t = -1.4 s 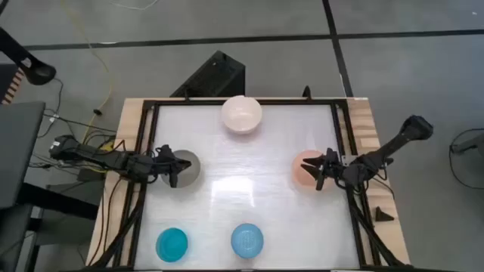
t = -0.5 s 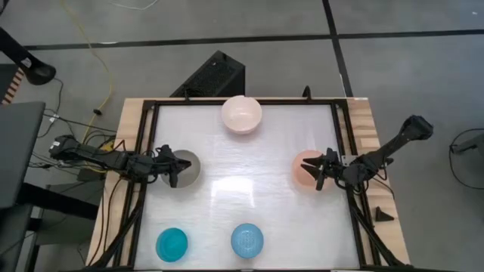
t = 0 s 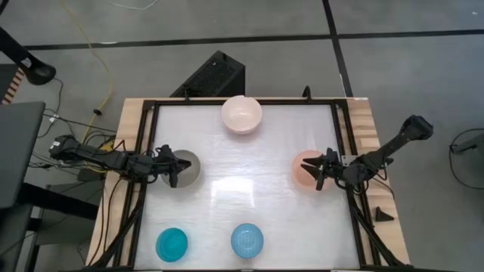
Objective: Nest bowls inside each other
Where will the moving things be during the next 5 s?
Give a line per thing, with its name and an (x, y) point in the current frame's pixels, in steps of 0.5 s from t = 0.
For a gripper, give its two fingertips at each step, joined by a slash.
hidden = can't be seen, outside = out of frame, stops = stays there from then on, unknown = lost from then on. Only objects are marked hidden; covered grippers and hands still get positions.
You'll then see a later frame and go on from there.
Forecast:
robot's left gripper: (191, 163)/(191, 164) (192, 163)/(192, 164) (191, 161)/(192, 161) (192, 154)/(192, 153) (186, 139)/(186, 140) (177, 130)/(176, 131) (171, 126)/(171, 127) stops
robot's right gripper: (300, 165)/(303, 159) (300, 165)/(303, 159) (300, 163)/(303, 158) (300, 159)/(301, 157) (325, 129)/(321, 126) (296, 132)/(296, 124) (279, 171)/(281, 164) (297, 192)/(300, 184) (297, 193)/(302, 186) (278, 181)/(281, 178) (298, 174)/(304, 169)

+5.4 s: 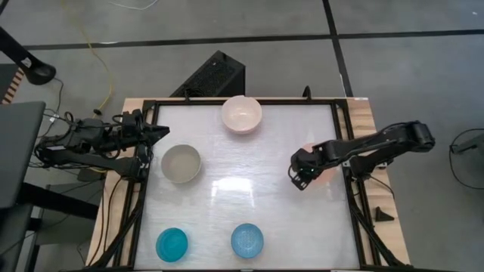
peach bowl: (316, 163) (297, 164) (251, 130) (246, 117) (242, 109) (243, 113) stops
grey bowl: (181, 164) (181, 164) (181, 164) (181, 164) (181, 164) (181, 164) (181, 164) (181, 164) (185, 161) (204, 141) (222, 123)
robot's left gripper: (170, 129)/(170, 130) (170, 129)/(170, 130) (172, 130)/(172, 131) (179, 132)/(179, 134) (178, 129)/(179, 130) (178, 128)/(178, 129) (178, 128)/(178, 130) (186, 171)/(186, 172) (187, 183)/(189, 188) (210, 177)/(210, 177) (226, 130)/(226, 130)
robot's right gripper: (299, 180)/(305, 175) (279, 179)/(280, 178) (248, 136)/(248, 135) (232, 120)/(233, 119) (239, 123)/(239, 122) (238, 127)/(239, 124) (230, 127)/(233, 119) (224, 107)/(228, 98) (238, 97)/(242, 88) (246, 108)/(250, 98) (255, 124)/(258, 113)

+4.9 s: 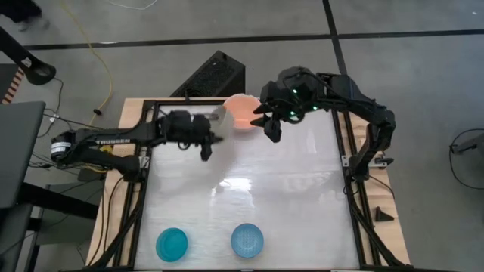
peach bowl: (243, 113) (243, 113) (243, 113) (244, 116) (246, 120) stops
grey bowl: (219, 125) (232, 114) (243, 106) (244, 112) (246, 117) stops
robot's left gripper: (223, 137)/(223, 137) (245, 121)/(245, 121) (246, 120)/(246, 120) (250, 122)/(250, 124) (253, 113)/(256, 122) (238, 113)/(241, 123) (220, 105)/(222, 117) (171, 93)/(173, 106) (157, 103)/(157, 116) stops
robot's right gripper: (251, 123)/(254, 112) (277, 119)/(283, 108) (295, 127)/(302, 117) (298, 129)/(306, 118) (300, 132)/(307, 121) (297, 137)/(304, 125) (274, 168)/(281, 155) (253, 201)/(259, 189) (251, 224)/(256, 212) (246, 227)/(249, 217) (244, 231)/(246, 221)

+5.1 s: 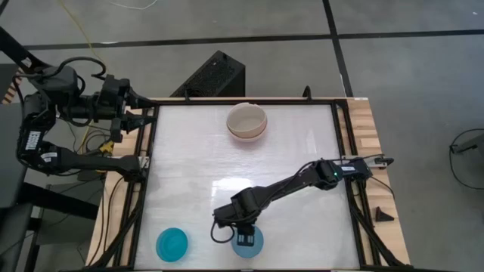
light blue and orange bowl: (247, 240) (247, 240) (231, 240) (181, 230) (192, 194) (202, 157) (225, 127) (251, 110) (249, 120) stops
robot's left gripper: (158, 105)/(157, 117) (158, 104)/(157, 116) (158, 103)/(158, 115) (159, 105)/(159, 117) (155, 104)/(156, 116) (134, 91)/(136, 104) (140, 90)/(143, 104) (154, 91)/(157, 103) (162, 91)/(165, 103) stops
robot's right gripper: (246, 232)/(247, 222) (253, 235)/(253, 225) (229, 233)/(229, 231) (177, 218)/(177, 216) (164, 170)/(163, 168) (182, 137)/(182, 135) (224, 117)/(225, 114) (252, 102)/(253, 101) (251, 115)/(252, 113) (248, 113)/(250, 110) (247, 116)/(252, 109)

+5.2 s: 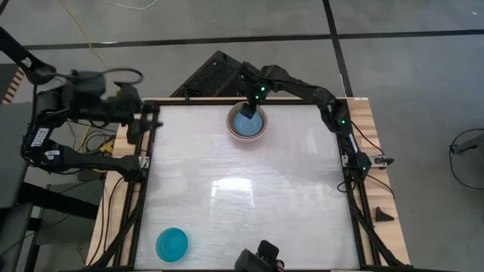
teal bowl: (172, 245) (172, 245) (172, 245) (172, 245) (172, 245) (213, 225) (246, 141) (245, 134) (245, 127) (245, 122) (246, 121)
robot's left gripper: (161, 112)/(164, 124) (185, 170)/(183, 178) (175, 202)/(173, 211) (173, 221)/(171, 232) (176, 227)/(175, 238) (214, 215)/(214, 215) (244, 135)/(244, 135) (251, 111)/(251, 111) (245, 111)/(245, 111) (241, 112)/(241, 112) (243, 107)/(248, 114)
robot's right gripper: (245, 113)/(250, 105) (245, 87)/(250, 76) (278, 93)/(279, 79) (281, 104)/(281, 89) (281, 105)/(281, 91) (282, 113)/(281, 99) (282, 119)/(281, 105) (283, 123)/(282, 108) (292, 127)/(290, 112) (292, 130)/(291, 115) (294, 135)/(291, 120)

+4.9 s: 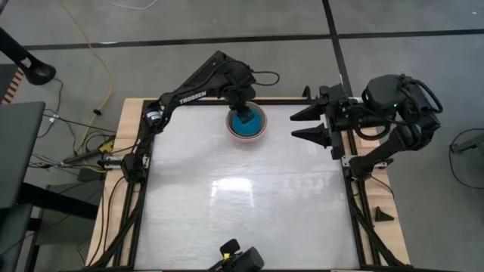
robot's left gripper: (243, 110)/(247, 115) (245, 98)/(252, 106) (243, 97)/(245, 99) (241, 105)/(241, 105) (243, 101)/(243, 101) (235, 75)/(237, 79) (178, 77)/(179, 82) (172, 109)/(172, 113) (191, 134)/(191, 137) (200, 151)/(200, 155) (197, 157)/(198, 160)
robot's right gripper: (293, 133)/(291, 118) (294, 138)/(292, 122) (295, 140)/(292, 124) (295, 139)/(292, 124) (295, 139)/(292, 124) (306, 133)/(306, 117) (346, 112)/(345, 98) (355, 113)/(352, 101) (326, 147)/(321, 137) (312, 166)/(307, 157) (309, 174)/(306, 166)

